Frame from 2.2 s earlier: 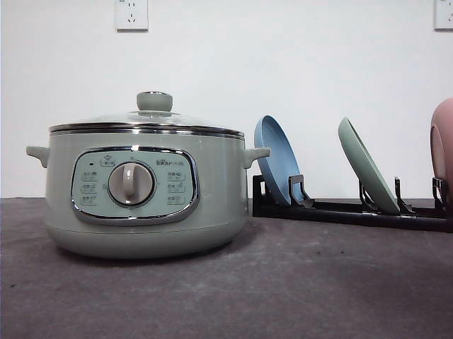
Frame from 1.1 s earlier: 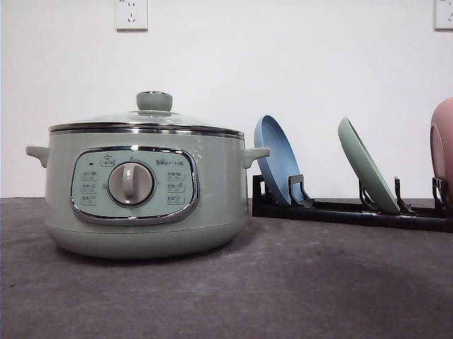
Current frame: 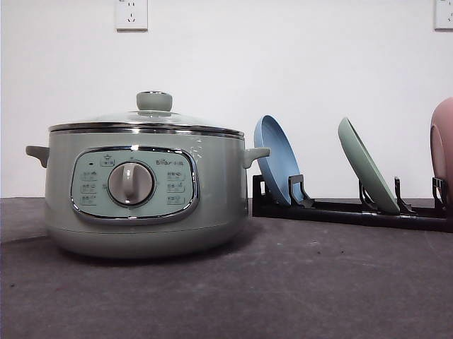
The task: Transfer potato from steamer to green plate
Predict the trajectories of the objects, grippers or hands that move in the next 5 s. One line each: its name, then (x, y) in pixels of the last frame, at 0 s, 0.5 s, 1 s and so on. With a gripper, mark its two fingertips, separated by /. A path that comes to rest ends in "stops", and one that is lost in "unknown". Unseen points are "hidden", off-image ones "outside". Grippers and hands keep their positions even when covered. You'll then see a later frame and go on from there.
green plate: (369, 167) (369, 167) (369, 167) (369, 167) (369, 167) (369, 167) (368, 156) (367, 123) (377, 48) (397, 56) (393, 173)
robot's left gripper: outside (12, 0)/outside stops
robot's right gripper: outside outside outside outside/(420, 13) (333, 75)/(359, 86) (323, 128)/(341, 135) (334, 136)/(334, 136) (334, 85)/(335, 85) outside (357, 31)/(358, 31) (359, 172)/(359, 172)

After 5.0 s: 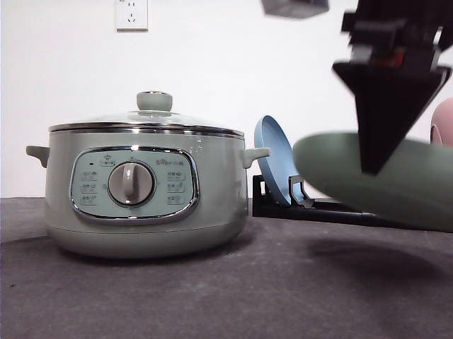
green plate: (393, 182) (369, 254) (368, 274) stops
robot's left gripper: (12, 0)/outside (12, 0)/outside (12, 0)/outside (12, 0)/outside (12, 0)/outside (31, 1)/outside (120, 22)/outside (164, 100)/(192, 90) (175, 122)/(200, 115) (175, 127)/(199, 122) (179, 127)/(188, 125)
robot's right gripper: (359, 172)/(359, 172) (336, 278)/(336, 278) outside/(345, 312) (266, 114)/(296, 116) outside/(305, 16) outside/(312, 19) outside/(313, 21) stops

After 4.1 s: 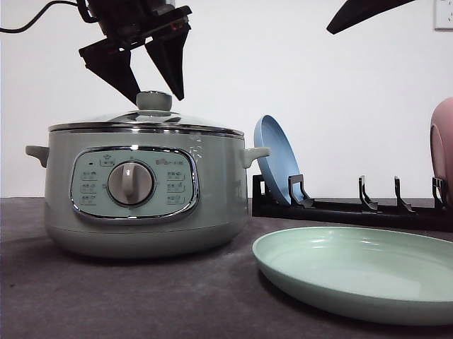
glass steamer lid: (148, 119) (148, 119) (148, 119) (145, 114) (92, 65) (31, 37) (18, 41) (11, 43) stops
robot's left gripper: (174, 122)/(199, 116) (174, 127)/(195, 123) (182, 126)/(184, 125) (182, 122)/(182, 122) (145, 57)/(145, 57) (48, 32)/(48, 32) (35, 34)/(35, 34) (26, 36)/(26, 36) stops
robot's right gripper: outside/(316, 23) outside/(316, 23) outside/(316, 23) outside/(316, 23) outside/(316, 23) outside/(310, 18) outside/(244, 23) (138, 91)/(167, 106) (126, 162)/(157, 168) (126, 185)/(153, 189) (134, 173)/(147, 175)

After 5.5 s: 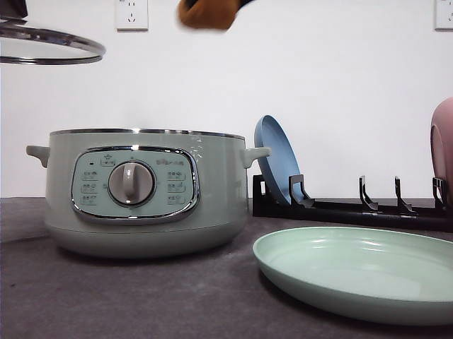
glass steamer lid: (14, 42) (34, 37) (50, 34) (64, 31) (73, 29) (94, 45) (125, 80) (142, 106) (145, 114) stops
brown potato: (208, 12) (319, 2) (362, 124) (389, 227) (382, 249) stops
robot's left gripper: (31, 35)/(31, 35) (60, 32)/(60, 32) (85, 28)/(85, 28) (92, 27)/(92, 27) (102, 25)/(102, 25) (118, 22)/(118, 22) (163, 72)/(163, 72) (178, 103)/(178, 103) (181, 117)/(181, 117) (185, 118)/(185, 118) (183, 121)/(183, 121)
robot's right gripper: (191, 18)/(197, 21) outside (359, 103)/(371, 108) (360, 215)/(389, 225) (338, 250)/(392, 266) (327, 183)/(385, 202) (328, 52)/(379, 75) (335, 48)/(386, 70) (338, 49)/(390, 70) stops

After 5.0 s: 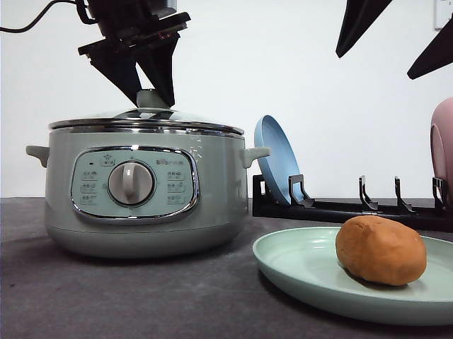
robot's left gripper: (183, 121)/(183, 121) (173, 127)/(195, 123) (167, 93)/(193, 87) (153, 17)/outside (131, 6)/outside outside outside outside outside outside outside
robot's right gripper: (341, 51)/(393, 70) (341, 51)/(393, 70) (338, 50)/(390, 70) (326, 49)/(375, 79) (328, 50)/(367, 85) (348, 68)/(348, 68) (342, 62)/(342, 62) stops

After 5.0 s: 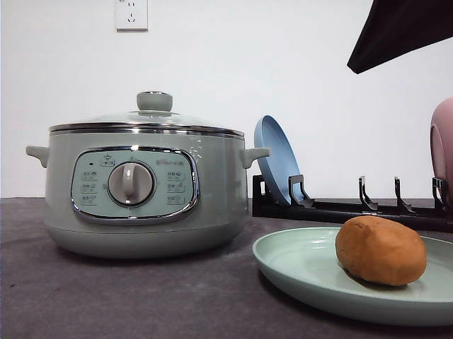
robot's right gripper: (342, 62)/(342, 62) (342, 62)/(342, 62) (342, 62)/(342, 62) (342, 62)/(342, 62) outside outside outside outside stops

